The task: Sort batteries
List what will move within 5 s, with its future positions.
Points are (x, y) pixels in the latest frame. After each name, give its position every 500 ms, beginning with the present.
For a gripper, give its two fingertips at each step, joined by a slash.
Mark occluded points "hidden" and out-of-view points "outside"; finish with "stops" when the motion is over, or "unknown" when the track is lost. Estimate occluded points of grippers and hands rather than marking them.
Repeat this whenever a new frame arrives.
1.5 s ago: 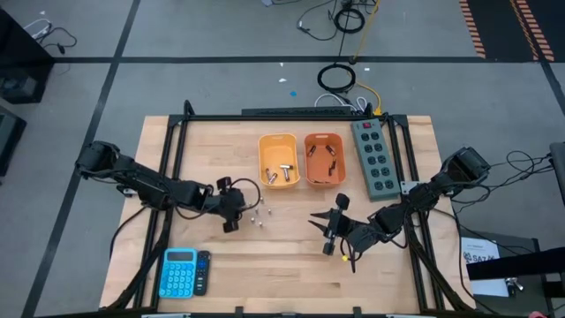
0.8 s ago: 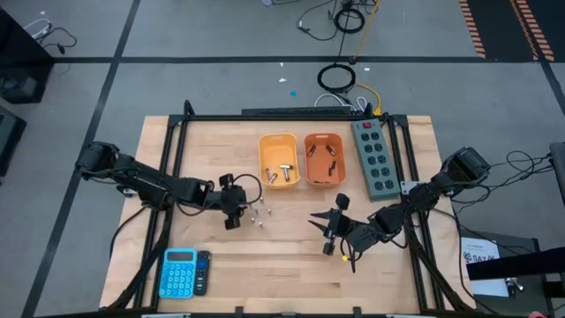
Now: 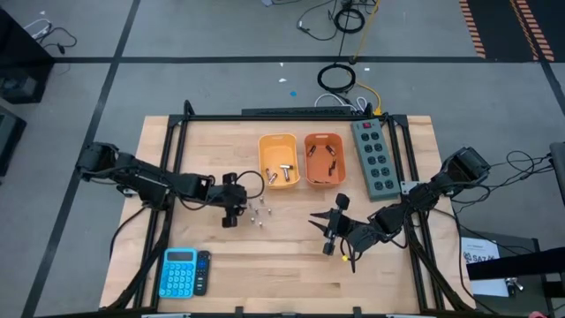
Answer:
silver battery: hidden hidden hidden hidden hidden (272, 190) (280, 167) (284, 152) stops
robot's left gripper: (245, 198)/(245, 208) (246, 199)/(245, 209) (246, 200)/(245, 207) (244, 203)/(243, 206) (241, 219)/(241, 221) (257, 218)/(255, 220) (277, 162)/(278, 168) (268, 190)/(267, 201) (253, 213)/(251, 223) stops

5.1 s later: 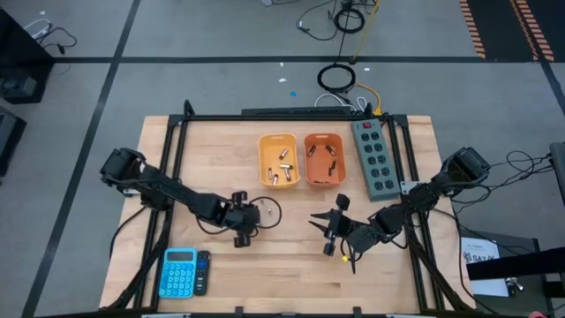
robot's left gripper: (254, 216)/(255, 225) (254, 225)/(254, 228) (258, 238)/(257, 241) (277, 183)/(278, 187) (275, 171)/(277, 181) (261, 210)/(260, 221) (264, 215)/(263, 225) (264, 220)/(263, 230) (265, 222)/(264, 231) (271, 228)/(271, 230) (290, 182)/(290, 184)

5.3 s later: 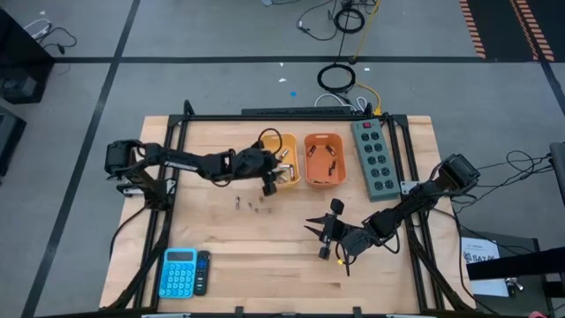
silver battery: (286, 168) (286, 154) stops
silver battery: (269, 211) (269, 211) hidden hidden hidden hidden hidden hidden (275, 172) stops
robot's left gripper: (282, 163)/(285, 171) (267, 207)/(264, 220) (277, 208)/(273, 221) (274, 206)/(270, 218) (273, 208)/(271, 214) (272, 213)/(271, 215) (290, 186)/(290, 188) (269, 169)/(269, 175) (270, 190)/(268, 203) (261, 205)/(259, 218) (259, 205)/(257, 217)

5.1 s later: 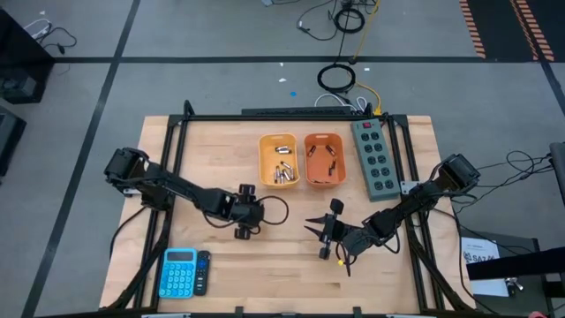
silver battery: hidden hidden hidden hidden hidden (258, 212) hidden hidden hidden hidden (307, 238)
robot's left gripper: (258, 205)/(257, 218) (257, 209)/(256, 218) (259, 199)/(260, 208) (263, 193)/(266, 203) (270, 203)/(271, 205) (282, 168)/(284, 174) (274, 190)/(274, 204) (262, 203)/(266, 213) (257, 208)/(260, 218) (260, 214)/(261, 215) (277, 196)/(277, 196)

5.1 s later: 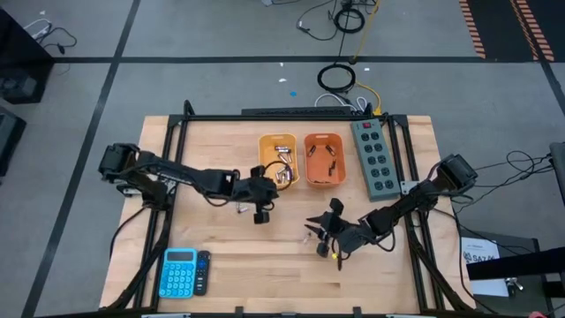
silver battery: (307, 238) (328, 254) (336, 258) (338, 259) hidden hidden hidden hidden (277, 162) (268, 165) (270, 163)
robot's left gripper: (278, 197)/(278, 197) (276, 204)/(276, 206) (276, 208)/(276, 211) (275, 208)/(275, 211) (273, 208)/(273, 211) (270, 208)/(270, 211) (270, 202)/(270, 204) (274, 198)/(274, 200) (264, 197)/(265, 202) (252, 204)/(253, 212) (246, 207)/(247, 215)
robot's right gripper: (305, 224)/(306, 219) (333, 272)/(333, 269) (336, 266)/(336, 265) (335, 259)/(335, 257) (338, 262)/(340, 253) (337, 257)/(338, 256) (328, 239)/(328, 239) (288, 204)/(288, 203) (279, 160)/(280, 157) (273, 183)/(274, 174) (277, 225)/(277, 217)

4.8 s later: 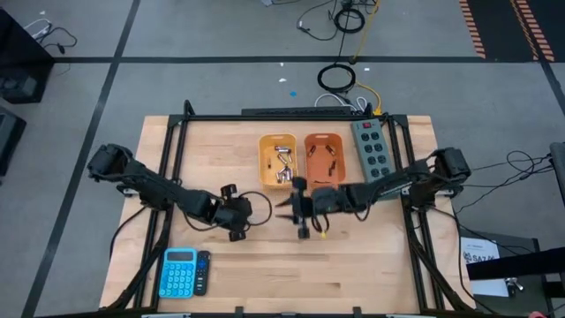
robot's left gripper: (247, 207)/(249, 215) (246, 205)/(247, 212) (243, 206)/(244, 212) (247, 207)/(247, 208) (272, 204)/(272, 205) (280, 165)/(282, 172) (261, 186)/(264, 195) (233, 196)/(239, 203) (235, 197)/(241, 204) (236, 189)/(240, 197) (239, 192)/(240, 193)
robot's right gripper: (276, 213)/(276, 205) (278, 237)/(277, 229) (281, 242)/(281, 234) (283, 240)/(284, 233) (292, 231)/(294, 224) (293, 231)/(295, 224) (295, 226)/(297, 220) (284, 221)/(285, 214) (280, 220)/(281, 213) (281, 226)/(281, 219) (286, 239)/(286, 232)

